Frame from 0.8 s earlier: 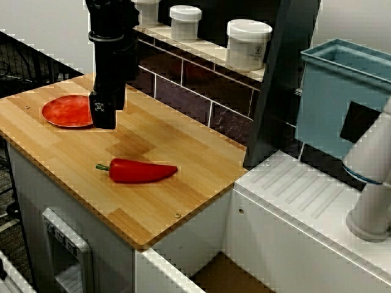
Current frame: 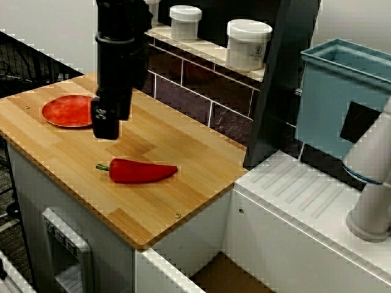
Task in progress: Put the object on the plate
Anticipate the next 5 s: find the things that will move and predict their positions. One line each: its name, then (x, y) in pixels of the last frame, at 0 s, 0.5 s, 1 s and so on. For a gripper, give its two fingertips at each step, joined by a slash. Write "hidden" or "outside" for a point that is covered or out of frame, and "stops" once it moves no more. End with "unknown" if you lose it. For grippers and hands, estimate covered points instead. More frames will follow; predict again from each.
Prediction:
red chili pepper: (138, 171) (138, 171) (138, 171) (138, 171) (134, 168) (128, 156) (108, 109) (80, 80) (73, 90) (74, 103) (76, 107)
black robot gripper: (107, 138)/(122, 119) (122, 161)/(132, 140) (128, 170)/(136, 149) (132, 176)/(140, 155) (128, 179)/(136, 161) (121, 171)/(127, 155) (101, 124)/(103, 111) (74, 96)/(71, 84) (67, 106)/(64, 95) (70, 119)/(68, 107) (76, 120)/(72, 106)

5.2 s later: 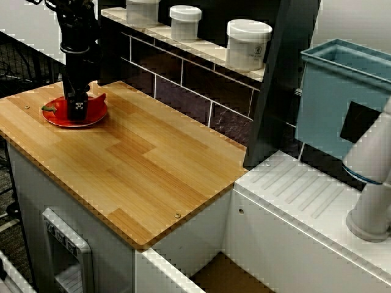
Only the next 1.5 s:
black robot gripper: (77, 119)/(73, 104) (76, 110)/(73, 96) (75, 101)/(72, 87) (75, 101)/(72, 87)

